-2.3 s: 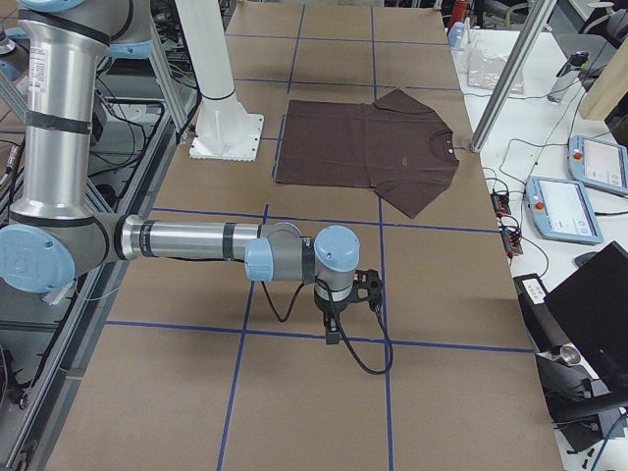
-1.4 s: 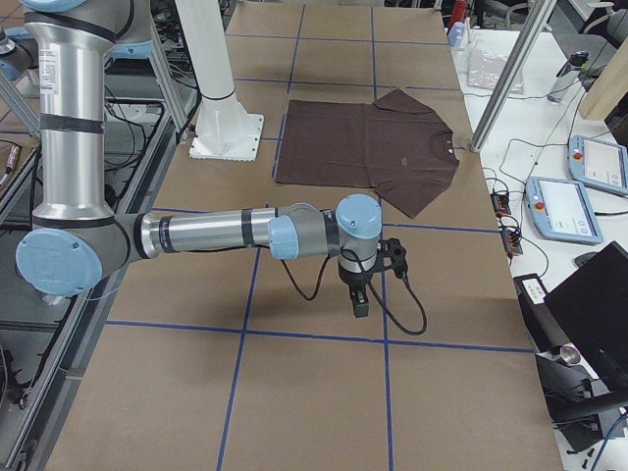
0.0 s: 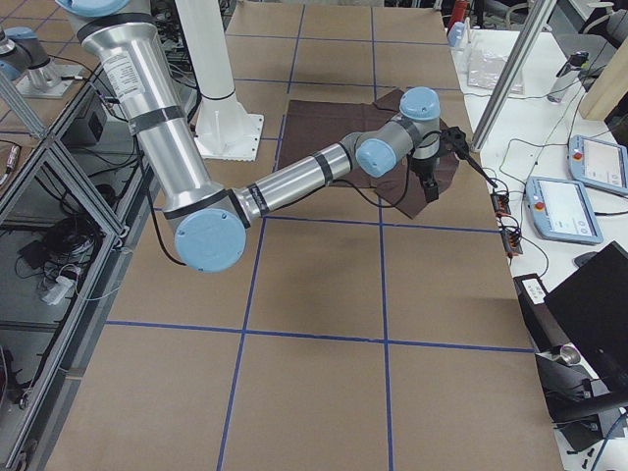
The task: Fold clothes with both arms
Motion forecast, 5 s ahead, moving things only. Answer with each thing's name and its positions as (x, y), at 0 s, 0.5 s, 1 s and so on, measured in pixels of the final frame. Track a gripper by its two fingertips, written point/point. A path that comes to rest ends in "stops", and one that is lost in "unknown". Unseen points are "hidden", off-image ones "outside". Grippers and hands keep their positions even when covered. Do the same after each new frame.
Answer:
robot's right gripper: (419, 180)/(430, 204) (425, 168)/(430, 190) (419, 190)/(423, 208) (415, 199)/(419, 215) (413, 203)/(416, 219) (412, 204)/(415, 219) (413, 208)/(415, 216) (417, 200)/(417, 200) (414, 169)/(414, 169) (408, 163)/(408, 164) (409, 161)/(409, 162)

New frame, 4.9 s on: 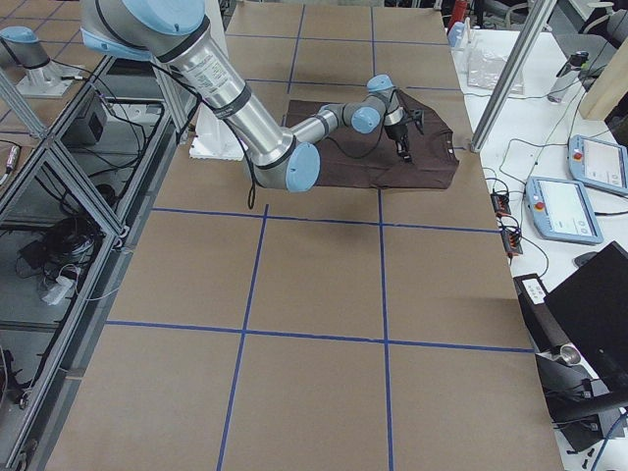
robot's left gripper: outside outside outside (391, 11)/(382, 18) (392, 55)/(391, 60) (399, 77)/(400, 81) (400, 86)/(401, 90) (398, 89)/(399, 94) (397, 90)/(398, 94) (397, 94)/(397, 94) (402, 95)/(402, 95)
robot's right gripper: (409, 162)/(409, 162) (411, 159)/(411, 160) (419, 147)/(418, 160) (426, 153)/(431, 173) (424, 178)/(433, 201) (422, 185)/(432, 209) stops

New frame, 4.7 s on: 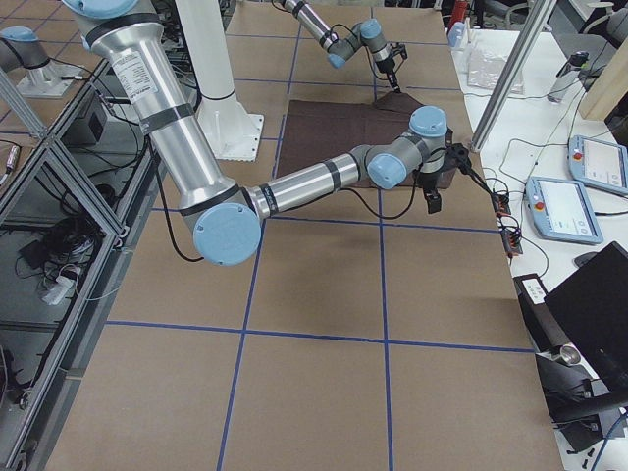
robot's left gripper: (398, 94)/(398, 95) (403, 96)/(403, 96) (400, 105)/(400, 105) (397, 110)/(397, 110) (397, 111)/(399, 115) (389, 95)/(389, 106) (366, 84)/(364, 92) (334, 86)/(332, 92) (309, 92)/(309, 98) (300, 98)/(300, 102) (296, 98)/(297, 103)
robot's right gripper: (422, 188)/(432, 212) (422, 188)/(432, 212) (422, 188)/(432, 212) (422, 189)/(431, 213) (421, 190)/(430, 213) (406, 172)/(411, 195) (360, 147)/(359, 169) (321, 148)/(316, 169) (302, 149)/(296, 170) stops

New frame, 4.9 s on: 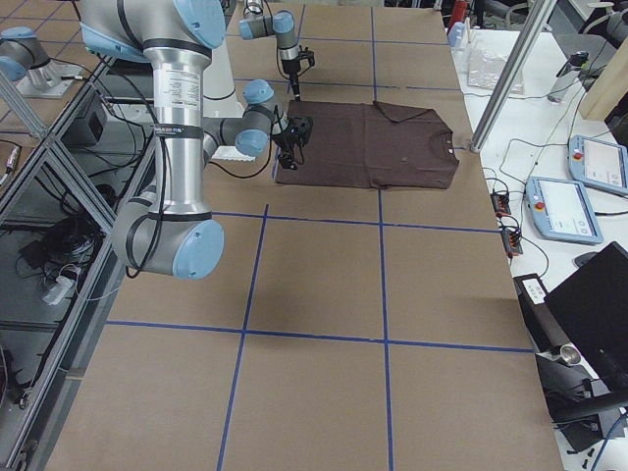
robot's right gripper: (301, 148)/(295, 169) (301, 148)/(295, 169) (301, 148)/(295, 169) (301, 149)/(295, 170) (301, 149)/(295, 170) (300, 150)/(293, 170) (296, 159)/(290, 175) (291, 167)/(285, 179) (285, 170)/(280, 181) (283, 173)/(278, 184) (282, 176)/(277, 186)

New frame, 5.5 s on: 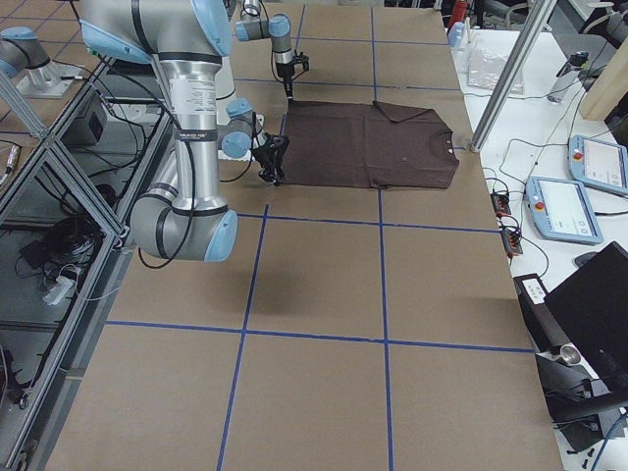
dark brown T-shirt: (365, 145) (365, 145) (365, 145) (363, 144) (360, 142) (355, 138) (353, 136) (360, 137) (367, 139) stops
robot's left gripper: (291, 105)/(291, 105) (291, 105)/(291, 105) (291, 105)/(291, 105) (290, 104)/(290, 104) (278, 72)/(278, 72) (285, 56)/(285, 56) (327, 50)/(327, 51) (358, 61)/(358, 61) (378, 78)/(378, 78) (388, 93)/(388, 94) (388, 96)/(389, 97)
robot's right gripper: (282, 178)/(278, 186) (282, 178)/(279, 185) (283, 177)/(282, 179) (284, 175)/(284, 175) (275, 146)/(275, 146) (277, 127)/(277, 127) (318, 126)/(318, 126) (373, 136)/(373, 137) (405, 155)/(405, 156) (412, 169)/(411, 169) (408, 172)/(407, 175)

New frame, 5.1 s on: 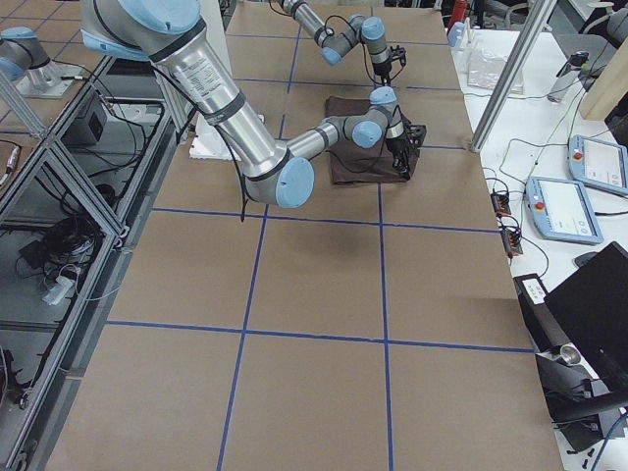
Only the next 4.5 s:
dark brown T-shirt: (370, 141) (370, 141) (370, 141) (370, 141) (370, 141) (371, 137) (373, 131) (375, 126) (384, 120) (394, 113)
robot's left gripper: (388, 95)/(389, 97) (374, 86)/(373, 96) (339, 93)/(339, 100) (330, 100)/(331, 104) (329, 100)/(329, 105) (327, 103)/(327, 106) (329, 102)/(329, 102) (364, 84)/(364, 84) (412, 80)/(412, 80) (420, 70)/(419, 75)
robot's right gripper: (407, 172)/(406, 175) (400, 160)/(400, 175) (398, 157)/(397, 175) (398, 157)/(397, 175) (397, 158)/(397, 175) (397, 159)/(397, 176) (397, 159)/(397, 177) (397, 159)/(397, 177) (398, 158)/(398, 176) (396, 153)/(395, 171)

